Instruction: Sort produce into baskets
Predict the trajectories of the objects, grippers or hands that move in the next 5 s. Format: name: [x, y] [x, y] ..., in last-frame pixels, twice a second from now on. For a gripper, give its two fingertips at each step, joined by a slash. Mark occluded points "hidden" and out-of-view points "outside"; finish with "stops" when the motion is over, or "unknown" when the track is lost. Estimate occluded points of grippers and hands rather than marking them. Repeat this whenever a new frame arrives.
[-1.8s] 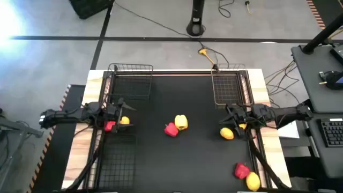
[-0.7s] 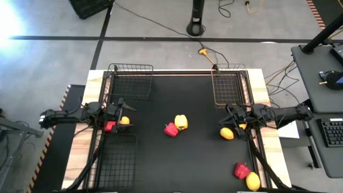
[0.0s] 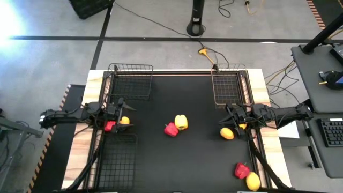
yellow bell pepper: [181, 122] [181, 122] [181, 122] [181, 122] [181, 122] [181, 122] [181, 122] [181, 122] [181, 122] [181, 122] [185, 116]
right gripper: [219, 123]/[233, 133] [219, 123]/[233, 133] [217, 117]/[231, 129] [211, 113]/[223, 126] [193, 115]/[199, 129] [184, 114]/[188, 128] [181, 115]/[183, 129] [181, 116]/[182, 130] [181, 117]/[182, 130] [181, 118]/[182, 128] [185, 112]/[186, 123]

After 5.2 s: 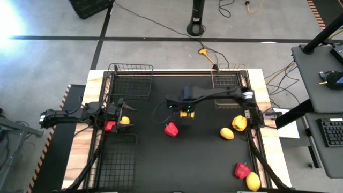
yellow bell pepper: [187, 113] hidden [229, 93] [231, 93] [231, 95] [231, 97] stops
right gripper: [186, 109]/[188, 120] [221, 86]/[219, 96] [232, 90]/[225, 98] [236, 91]/[225, 95] [237, 93]/[224, 96] [238, 94]/[224, 97] [240, 95]/[224, 98] [239, 99]/[227, 103] [235, 108]/[232, 116] [231, 117]/[237, 128] [232, 118]/[241, 132]

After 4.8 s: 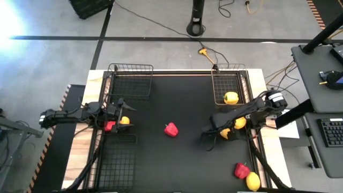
yellow bell pepper: [238, 122] [238, 122] [239, 122] [239, 122] [236, 123] [230, 107] [223, 86] [230, 82] [229, 84] stops
small yellow lemon: [227, 133] [227, 133] [227, 134] [228, 134] [227, 135] [226, 139] [226, 144] stops
right gripper: [230, 120]/[240, 133] [234, 116]/[243, 130] [235, 116]/[243, 130] [236, 117]/[243, 128] [232, 119]/[239, 130] [230, 104]/[229, 114] [228, 85]/[218, 93] [237, 81]/[224, 85] [238, 84]/[222, 85] [225, 92]/[211, 97] [209, 101]/[199, 111]

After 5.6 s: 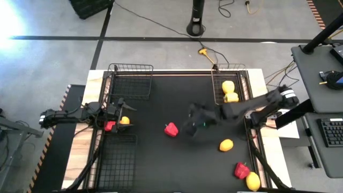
red bell pepper: [171, 130] [171, 130] [171, 130] [171, 130] [171, 130] [171, 130] [170, 131] [170, 131] [169, 133] [154, 143] [130, 159]
left gripper: [137, 110]/[134, 125] [132, 107]/[129, 121] [132, 108]/[125, 121] [148, 114]/[141, 127] [169, 130]/[162, 145] [170, 130]/[163, 145] [170, 127]/[163, 141] [170, 128]/[165, 139] [170, 130]/[166, 140] [157, 139]/[150, 149] [135, 155]/[124, 163]
right gripper: [190, 112]/[184, 128] [188, 122]/[180, 134] [184, 127]/[173, 137] [189, 125]/[175, 135] [202, 133]/[188, 142] [206, 137]/[191, 147] stops

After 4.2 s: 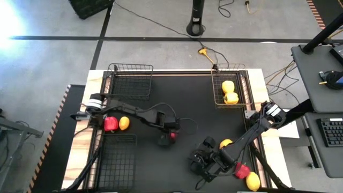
red bell pepper: [169, 133] [145, 149] [121, 165] hidden hidden hidden hidden [114, 153] stops
left gripper: [170, 130]/[166, 141] [148, 146]/[140, 155] [126, 161]/[114, 168] [121, 152]/[109, 159] [121, 149]/[106, 158] [122, 145]/[106, 155] [125, 127]/[114, 141] [123, 116]/[117, 131] [121, 117]/[117, 132] [122, 117]/[120, 132] [118, 116]/[117, 131]

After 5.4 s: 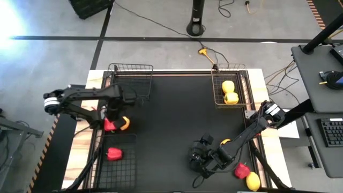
red bell pepper: [111, 124] [111, 124] [111, 124] [110, 124] [119, 123] [124, 123] stops
small yellow lemon: [124, 123] [124, 123] [124, 123] [124, 123] hidden [144, 113] [151, 106] [155, 101] [160, 97] [159, 100] [161, 97]
left gripper: [114, 115]/[116, 130] [113, 115]/[116, 130] [113, 115]/[116, 130] [110, 117]/[116, 130] [121, 114]/[128, 128] [123, 112]/[128, 127] [118, 115]/[125, 128] [118, 113]/[128, 125] [117, 114]/[128, 124] [116, 110]/[130, 119] [116, 108]/[131, 118]
right gripper: [205, 136]/[191, 147] [205, 136]/[191, 147] [205, 136]/[191, 147] [205, 136]/[191, 147] [205, 137]/[191, 148] [205, 137]/[191, 148] [205, 137]/[191, 148] [205, 137]/[191, 148] [199, 132]/[187, 146] [191, 120]/[181, 133] [188, 112]/[178, 125]

